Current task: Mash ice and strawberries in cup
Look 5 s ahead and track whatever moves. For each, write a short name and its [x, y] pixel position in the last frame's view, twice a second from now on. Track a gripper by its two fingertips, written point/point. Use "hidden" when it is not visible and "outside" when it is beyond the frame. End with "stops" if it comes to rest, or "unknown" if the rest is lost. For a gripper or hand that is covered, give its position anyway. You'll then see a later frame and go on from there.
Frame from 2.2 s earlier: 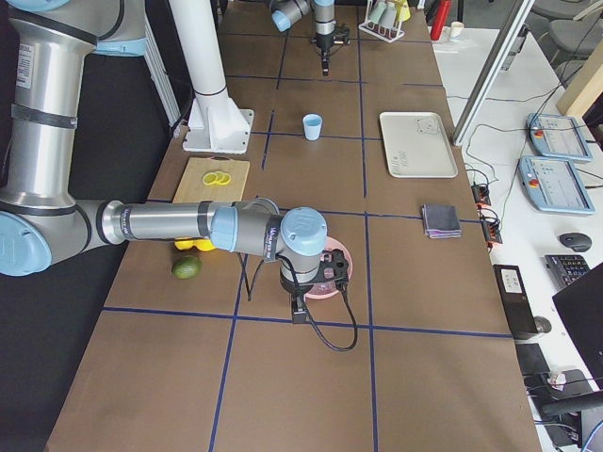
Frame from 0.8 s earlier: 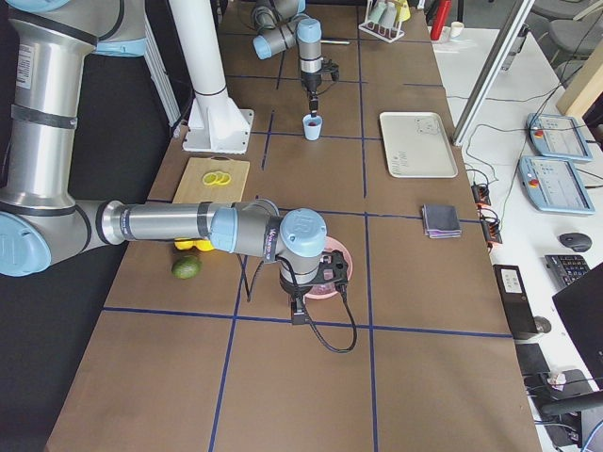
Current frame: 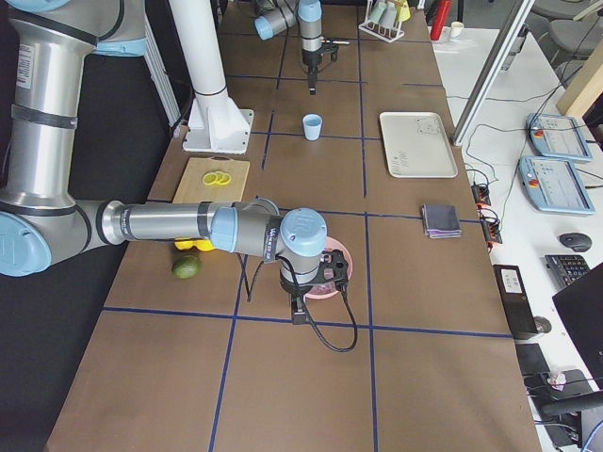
metal muddler with black tip: [330, 41] [330, 41] [330, 41] [330, 41] [330, 41] [330, 41] [330, 41] [330, 41] [331, 41] [336, 40] [345, 40]
robot's left gripper: [314, 83]/[312, 95] [326, 38]/[321, 48] [336, 3]/[329, 12] [338, 10]/[334, 18] [339, 23]/[337, 31] [337, 33]/[334, 41] [337, 38]/[334, 47] [337, 40]/[334, 48] [336, 44]/[335, 47] [338, 44]/[337, 46] [352, 42]/[350, 45]

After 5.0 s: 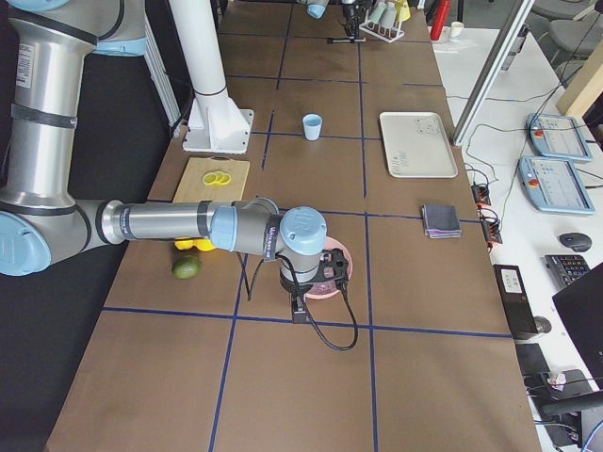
metal muddler with black tip: [346, 40] [353, 36] [349, 50] [336, 75] [321, 88] [316, 95] [320, 97] [322, 98] [321, 98] [320, 99] [326, 91]
robot's left gripper: [352, 42]/[350, 45] [363, 38]/[360, 39] [363, 45]/[359, 45] [347, 72]/[341, 72] [324, 87]/[318, 86] [322, 91]/[316, 91] [327, 88]/[320, 89] [326, 94]/[319, 96] [323, 101]/[316, 103] [325, 93]/[319, 94] [331, 84]/[324, 86]

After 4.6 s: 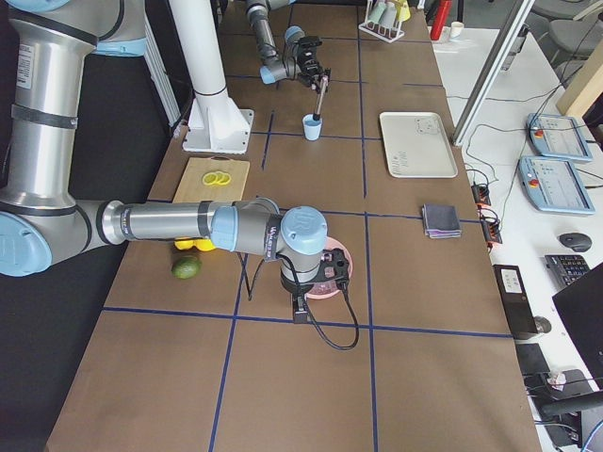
metal muddler with black tip: [320, 99] [327, 90] [334, 80] [337, 64] [337, 43] [334, 40] [332, 38] stops
robot's left gripper: [326, 90]/[320, 91] [333, 84]/[326, 86] [345, 84]/[339, 86] [345, 68]/[341, 71] [345, 44]/[343, 47] [341, 32]/[340, 36] [336, 34]/[335, 38] [335, 38]/[335, 40] [335, 35]/[335, 43] [335, 33]/[333, 41] outside/[336, 8]

